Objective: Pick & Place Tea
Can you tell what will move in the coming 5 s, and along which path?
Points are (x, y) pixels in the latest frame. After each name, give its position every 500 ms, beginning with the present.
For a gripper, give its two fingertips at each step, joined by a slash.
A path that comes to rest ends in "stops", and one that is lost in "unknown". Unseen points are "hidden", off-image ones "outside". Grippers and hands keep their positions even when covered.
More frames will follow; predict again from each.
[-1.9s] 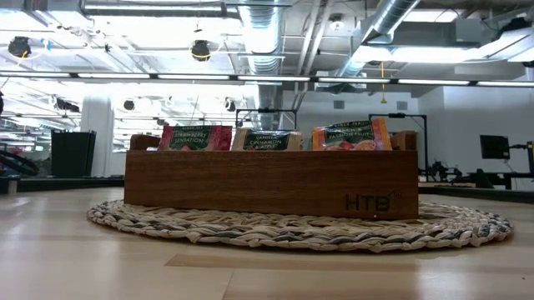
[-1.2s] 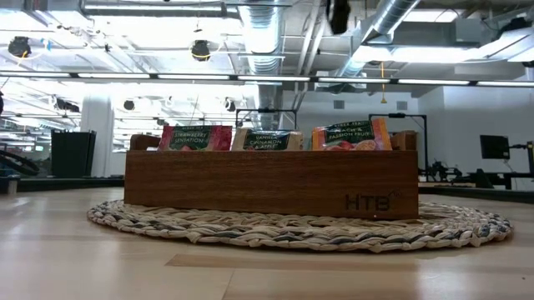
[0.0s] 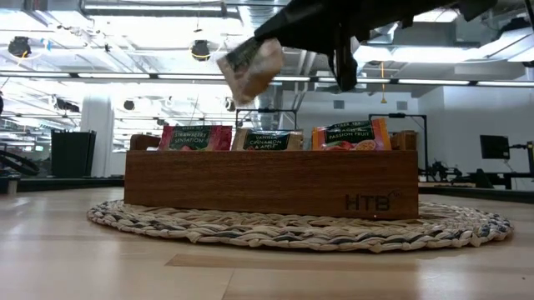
beige vanilla cinnamon apple tea packet: (251, 69) (270, 71) (271, 85) (267, 89) (265, 90) (253, 82) (246, 94) (246, 124) (245, 140) stops
wooden tea organizer box: (271, 178) (271, 178) (271, 178) (271, 178) (271, 178) (271, 178) (270, 178) (268, 178) (263, 179) (257, 179) (257, 179)
robot's right gripper: (258, 38)/(258, 38) (285, 44)/(285, 44) (278, 52)/(278, 52) (275, 60)/(275, 60) (272, 59)/(272, 59) (269, 48)/(269, 48) (263, 61)/(263, 61) (257, 101)/(257, 101) (259, 115)/(259, 115) (260, 105)/(261, 111) (270, 94)/(269, 101)

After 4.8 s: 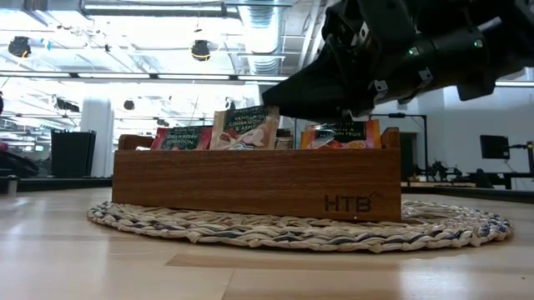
robot's left gripper: outside outside outside outside outside (140, 27)/(140, 27) (144, 45)/(144, 45) (136, 75)/(136, 75) stops
robot's right gripper: (268, 101)/(268, 107) (277, 60)/(275, 69) outside outside outside (359, 3)/(359, 3) (357, 1)/(357, 1) (358, 3)/(358, 3) (383, 14)/(383, 14) (404, 51)/(404, 51) (422, 57)/(422, 57)

